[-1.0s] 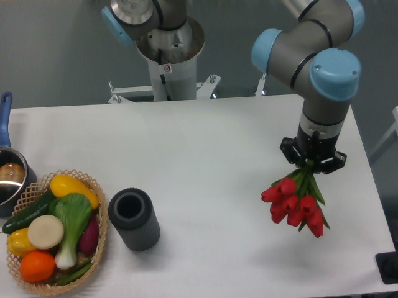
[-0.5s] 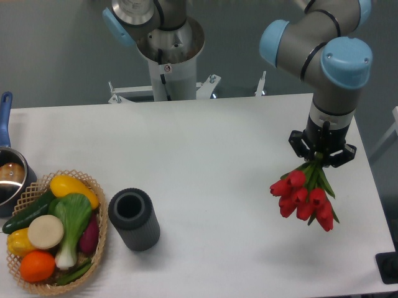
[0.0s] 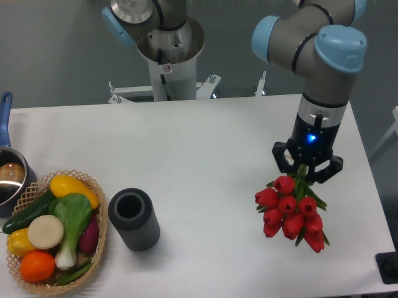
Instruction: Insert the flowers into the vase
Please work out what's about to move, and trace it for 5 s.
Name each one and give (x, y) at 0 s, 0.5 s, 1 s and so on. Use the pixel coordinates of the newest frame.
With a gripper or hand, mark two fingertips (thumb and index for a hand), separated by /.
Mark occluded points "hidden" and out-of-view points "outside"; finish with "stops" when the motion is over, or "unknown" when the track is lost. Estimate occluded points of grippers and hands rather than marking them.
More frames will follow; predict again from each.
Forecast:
red tulip bouquet: (292, 209) (264, 215) (221, 202) (176, 184) (143, 177) (125, 184) (106, 191) (101, 195) (102, 197) (109, 209) (117, 206)
gripper: (298, 188)/(298, 188) (260, 209)/(260, 209) (219, 212)/(219, 212) (156, 203)/(156, 203) (130, 190)/(130, 190) (101, 205)/(100, 205) (97, 210)/(96, 208) (101, 210)/(100, 207) (103, 210)/(100, 205) (115, 222)/(111, 216) (125, 226)/(114, 208)

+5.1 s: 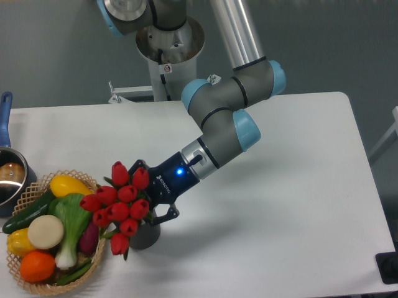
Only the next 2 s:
red tulip bouquet: (118, 205) (123, 199) (123, 199) (122, 192) (117, 170)
dark gray cylindrical vase: (134, 219) (136, 219) (136, 219) (134, 214) (131, 195)
yellow banana: hidden hidden (167, 293) (165, 266) (153, 249)
human hand: outside outside outside (164, 288)/(182, 277) (146, 271)/(166, 263)
gripper: (129, 226)/(115, 205) (147, 215)/(122, 182) (174, 204)/(144, 173) (222, 186)/(187, 165) (297, 153)/(259, 147)

